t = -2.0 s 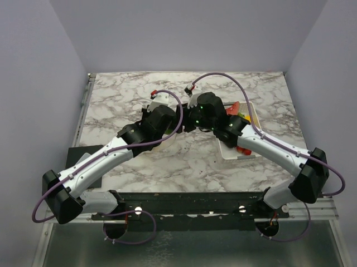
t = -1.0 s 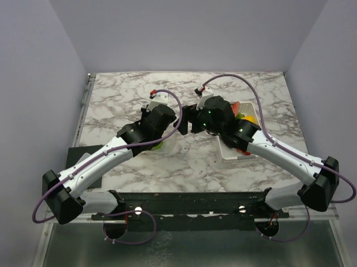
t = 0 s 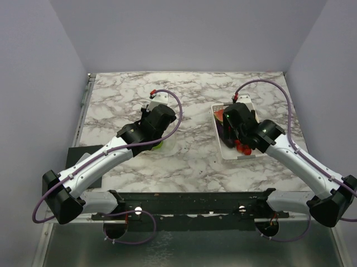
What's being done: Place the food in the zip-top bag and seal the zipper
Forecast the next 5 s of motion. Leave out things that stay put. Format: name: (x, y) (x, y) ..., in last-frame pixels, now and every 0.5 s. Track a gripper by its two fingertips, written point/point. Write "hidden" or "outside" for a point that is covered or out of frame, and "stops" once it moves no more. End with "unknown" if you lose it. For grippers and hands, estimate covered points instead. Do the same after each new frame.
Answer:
bunch of red fruit: (242, 146) (242, 146) (243, 146) (243, 145) (241, 134) (231, 121) (209, 120) (192, 125) (181, 129) (174, 133) (170, 137)
robot's right gripper: (228, 131)/(243, 129) (233, 139)/(246, 138) (238, 144)/(247, 142) (245, 144)/(245, 144) (246, 133)/(246, 133) (241, 122)/(241, 122) (220, 122)/(220, 122) (209, 127)/(209, 127) (197, 130)/(197, 130) (188, 136)/(188, 136) (179, 138)/(179, 138)

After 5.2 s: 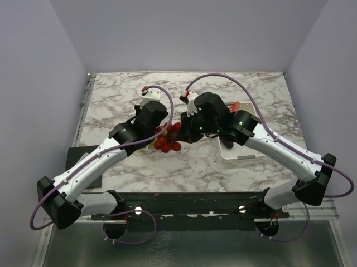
clear zip-top bag: (155, 139) (155, 139) (155, 138) (155, 138) (155, 135) (155, 140) (156, 141) (155, 141) (155, 141) (157, 141) (170, 140)
round green fruit: (155, 140) hidden hidden hidden hidden (157, 130) (157, 130) (157, 130) (157, 130) (158, 130) hidden
bunch of red fruit: (168, 137) (163, 137) (160, 135) (160, 130) (159, 126) (157, 140) (157, 144) (157, 144) (157, 144) (159, 142) (171, 137)
yellow lemon: (149, 143) hidden (148, 143) (148, 143) (150, 139) hidden hidden hidden hidden (146, 148) (168, 152)
robot's left gripper: (146, 116)/(146, 116) (146, 117)/(146, 117) (146, 117)/(146, 117) (146, 117)/(146, 117) (147, 118)/(147, 118) (146, 118)/(146, 118) (146, 118)/(146, 118) (147, 118)/(147, 118) (147, 118)/(147, 118) (147, 118)/(147, 118) (153, 115)/(153, 115)
robot's right gripper: (177, 138)/(177, 138) (169, 138)/(169, 138) (163, 134)/(163, 134) (161, 131)/(161, 131) (160, 119)/(161, 119) (158, 121)/(166, 118) (167, 131)/(177, 127) (166, 142)/(176, 140) (168, 149)/(173, 148) (172, 146)/(172, 146) (175, 124)/(175, 124)

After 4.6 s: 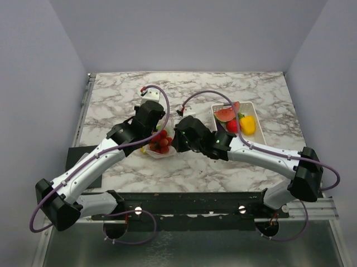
clear zip-top bag: (157, 141) (173, 140) (174, 145) (171, 141) (168, 137) (167, 138) (166, 139) (165, 140) (163, 140) (161, 141) (160, 141)
round green fruit: (158, 130) hidden hidden hidden (172, 123) (171, 125) (170, 128) (168, 130) (167, 130) stops
bunch of red fruit: (160, 142) (174, 136) (178, 140) (174, 137) (169, 134) (168, 136) (166, 139) (165, 140) (163, 141) stops
yellow lemon: (146, 148) (174, 153) (168, 156) (163, 154) (158, 151) (156, 152) (154, 153) (152, 154) (148, 154) (145, 153) (144, 153)
robot's left gripper: (148, 118)/(148, 118) (155, 115)/(155, 115) (163, 130)/(163, 130) (164, 121)/(164, 121) (161, 115)/(161, 115) (156, 118)/(156, 118) (155, 119)/(155, 119) (154, 118)/(154, 118) stops
robot's right gripper: (172, 143)/(172, 143) (178, 121)/(178, 121) (189, 136)/(189, 136) (190, 128)/(190, 128) (188, 130)/(188, 130) (185, 131)/(187, 130) (187, 124)/(200, 121) (212, 110)/(228, 108) (234, 111)/(250, 112) (240, 116)/(255, 118) (240, 121)/(255, 122)

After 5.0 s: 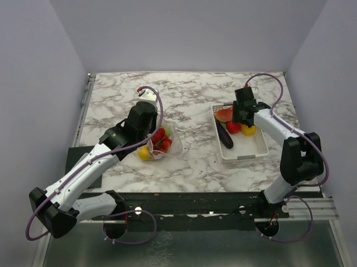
yellow bell pepper: (248, 126) (248, 126) (248, 126) (249, 119) (244, 110) (218, 112) (192, 120) (171, 131) (167, 133) (166, 140) (166, 143)
watermelon slice: (226, 113) (226, 113) (226, 114) (228, 115) (230, 119) (230, 122) (230, 122) hidden (233, 121) (233, 121) hidden
robot's right gripper: (240, 121)/(255, 122) (239, 121)/(255, 122) (243, 122)/(253, 123) (245, 116)/(256, 117) (241, 106)/(253, 107) (216, 111)/(226, 109) (191, 120)/(199, 115) (170, 132)/(177, 127) (164, 134)/(173, 130) (162, 135)/(175, 128) (172, 124)/(186, 117)

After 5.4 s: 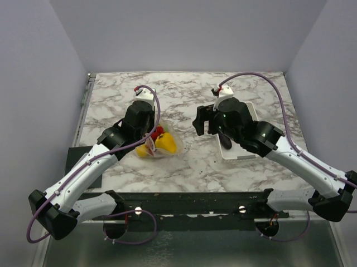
watermelon slice: hidden (233, 121) hidden hidden (233, 121) (233, 120) (231, 118) (233, 111) (227, 106) (210, 111) (191, 131)
robot's right gripper: (194, 122)/(211, 117) (221, 125)/(239, 125) (222, 123)/(234, 126) (221, 121)/(230, 127) (222, 122)/(229, 128) (224, 124)/(229, 130) (224, 124)/(226, 126) (228, 121)/(228, 121) (225, 119)/(225, 119) (216, 128)/(216, 128) (201, 149)/(201, 149)

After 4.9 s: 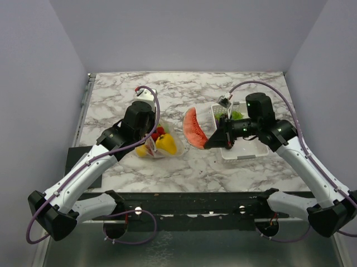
yellow bell pepper: (166, 144) (166, 146) (166, 149) (166, 153) (165, 149) (168, 148) stops
watermelon slice: (194, 129) (180, 138) (168, 145) (163, 139) (159, 136) stops
robot's right gripper: (205, 145)/(205, 145) (192, 159)/(192, 159) (180, 155)/(180, 155) (169, 147)/(170, 147) (163, 139)/(165, 142) (164, 132)/(167, 136) (173, 133)/(178, 135) (197, 129)/(204, 128) (219, 128)/(233, 127) (229, 125)/(245, 126) (226, 128)/(243, 129)

